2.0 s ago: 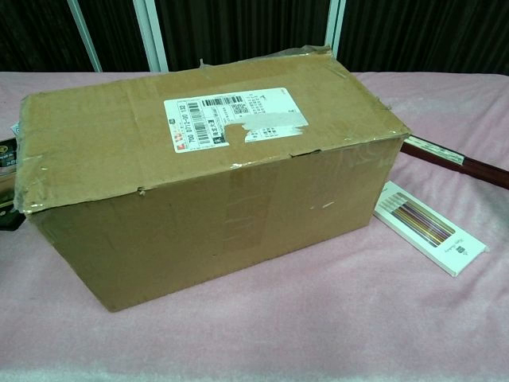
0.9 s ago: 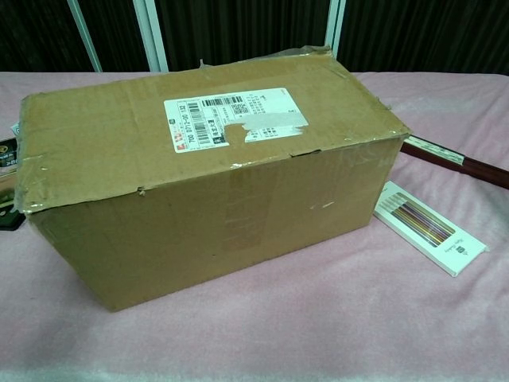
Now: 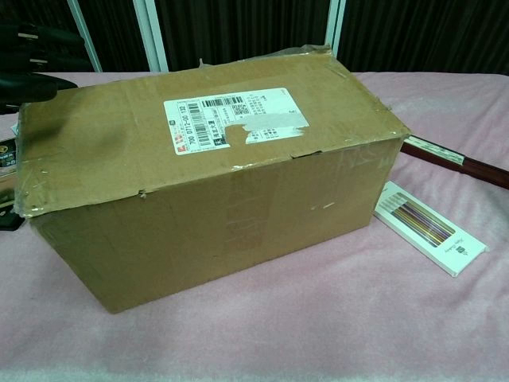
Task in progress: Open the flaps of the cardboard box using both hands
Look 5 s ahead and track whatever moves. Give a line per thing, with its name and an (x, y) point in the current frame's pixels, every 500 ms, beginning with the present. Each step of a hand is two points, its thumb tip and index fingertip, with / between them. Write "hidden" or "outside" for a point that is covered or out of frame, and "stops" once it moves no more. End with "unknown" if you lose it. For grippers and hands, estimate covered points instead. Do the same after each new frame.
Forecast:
brown cardboard box: (213, 169) (218, 167) (224, 160) (232, 152) (234, 148) (241, 147) (248, 185) (245, 202) stops
left robot hand: (56, 91)/(84, 41) (62, 68)/(94, 21) (55, 35)/(112, 24) (60, 12)/(119, 8) outside outside (58, 37)/(169, 61) (30, 17)/(114, 47) outside outside outside

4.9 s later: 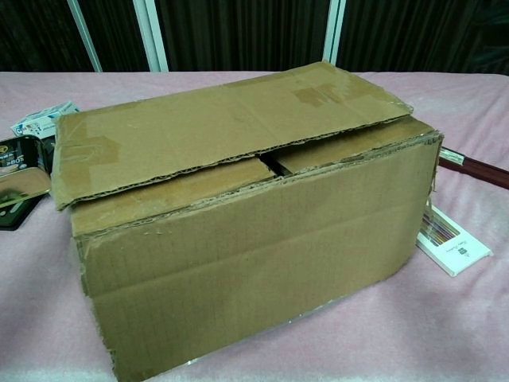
brown cardboard box: (245, 205) (245, 205) (245, 207) (245, 206) (244, 205) (241, 200) (238, 187) (237, 181) (237, 179) (243, 158) (244, 136)
white pack of coloured pens: (433, 227) (433, 227) (433, 227) (433, 227) (433, 227) (433, 227) (433, 227) (433, 227) (433, 227) (440, 204) (441, 178)
right robot hand: (469, 60)/(476, 13) (388, 102)/(395, 35) (348, 134)/(358, 61) (317, 127)/(336, 59) (268, 94)/(305, 38) (231, 19)/(279, 7) outside outside outside outside outside

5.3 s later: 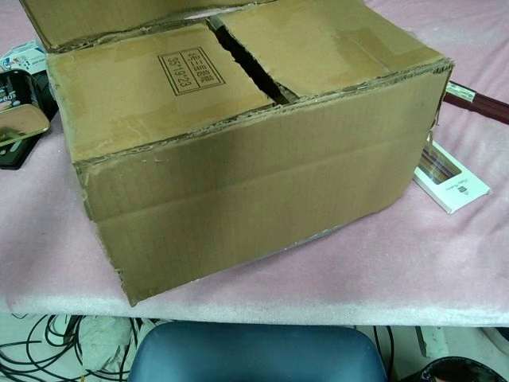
brown cardboard box: (237, 126) (240, 131) (242, 137) stops
left robot hand: outside outside outside outside outside outside outside outside (186, 9)/(194, 8) (232, 22)/(212, 28) (231, 12)/(206, 28)

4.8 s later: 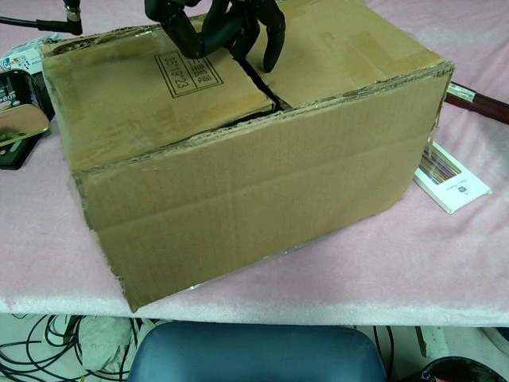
brown cardboard box: (240, 138) (235, 138) (234, 137) (235, 139) (236, 141) (234, 141) (230, 140) (227, 140) (226, 141) (225, 143) (227, 146)
left robot hand: (240, 21)/(210, 38) (216, 0)/(200, 13) outside outside outside outside outside outside outside outside outside

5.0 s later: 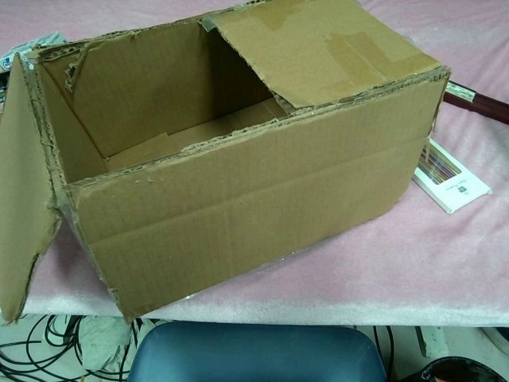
brown cardboard box: (227, 146) (231, 146) (231, 146) (231, 146) (231, 146) (231, 146) (231, 146) (231, 146) (235, 144) (237, 143) (239, 141)
right robot hand: outside outside outside outside (226, 46)/(178, 45) (234, 85)/(214, 92) (250, 100)/(247, 106) (215, 102)/(212, 108) (233, 95)/(233, 100) (240, 67)/(240, 74) (241, 27)/(237, 37)

